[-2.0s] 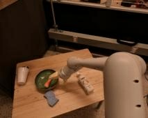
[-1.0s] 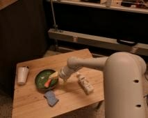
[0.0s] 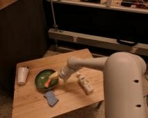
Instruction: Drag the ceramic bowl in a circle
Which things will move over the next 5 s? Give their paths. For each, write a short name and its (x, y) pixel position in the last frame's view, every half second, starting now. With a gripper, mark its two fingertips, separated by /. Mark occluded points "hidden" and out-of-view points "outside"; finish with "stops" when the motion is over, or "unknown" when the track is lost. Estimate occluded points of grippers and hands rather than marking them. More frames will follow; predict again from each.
green ceramic bowl: (47, 81) (47, 81) (47, 81) (47, 81) (47, 81) (47, 81) (46, 80) (43, 79) (40, 76) (45, 73) (58, 75)
orange carrot: (49, 82) (49, 82) (49, 82) (49, 82) (49, 82) (49, 82) (48, 82) (45, 80) (41, 78) (46, 74) (59, 76)
robot's right gripper: (49, 78)/(62, 83) (49, 78)/(62, 83) (49, 77)/(62, 81) (46, 71)/(61, 74) (48, 70)/(63, 73) (50, 75)/(64, 78) (52, 77)/(59, 78) (53, 77)/(54, 77) (48, 73)/(49, 73) (53, 71)/(54, 71) (66, 75)/(67, 75)

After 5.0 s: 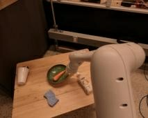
green ceramic bowl: (58, 75) (58, 84) (43, 93) (31, 98) (34, 86) (43, 73) (54, 70) (57, 76) (48, 89) (37, 98) (32, 91)
orange carrot: (59, 76) (59, 86) (44, 94) (33, 99) (36, 87) (44, 74) (55, 70) (57, 77) (48, 90) (37, 98) (33, 92)
blue sponge: (51, 98) (50, 101) (46, 108) (43, 113) stops
robot's right gripper: (66, 75)/(67, 75) (68, 85)/(68, 85) (53, 95)/(54, 95) (42, 95)/(43, 95) (44, 82)/(45, 82) (51, 70)/(52, 71) (65, 69)/(66, 69) (67, 76)/(68, 76) (60, 88)/(61, 88) (48, 96)/(49, 96) (42, 90)/(43, 90)

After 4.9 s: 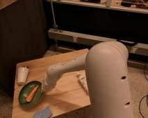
green ceramic bowl: (31, 94) (37, 80) (46, 79) (54, 78) (54, 85) (52, 95) (40, 96) (39, 87) (46, 75) (54, 76) (60, 80)
orange carrot: (32, 94) (38, 80) (46, 79) (54, 78) (54, 86) (52, 96) (41, 96) (40, 88) (47, 76) (54, 76) (60, 81)
robot's right gripper: (42, 92)/(43, 92) (47, 79)/(48, 79) (57, 72)/(58, 72) (65, 75)/(65, 76) (66, 88)/(67, 89) (63, 95)/(64, 95) (52, 93)/(53, 93) (49, 85)/(50, 85) (55, 75)/(56, 75) (65, 73)/(65, 73) (70, 81)/(71, 81)

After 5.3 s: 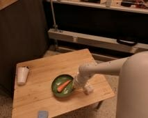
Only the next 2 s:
green ceramic bowl: (63, 86) (55, 95) (43, 95) (44, 87) (47, 77)
orange carrot: (63, 86) (56, 95) (44, 95) (44, 87) (47, 77)
robot's right gripper: (73, 88)/(74, 88) (67, 96)/(68, 96) (55, 93)/(56, 94) (48, 82)/(49, 82) (54, 74)/(55, 74)

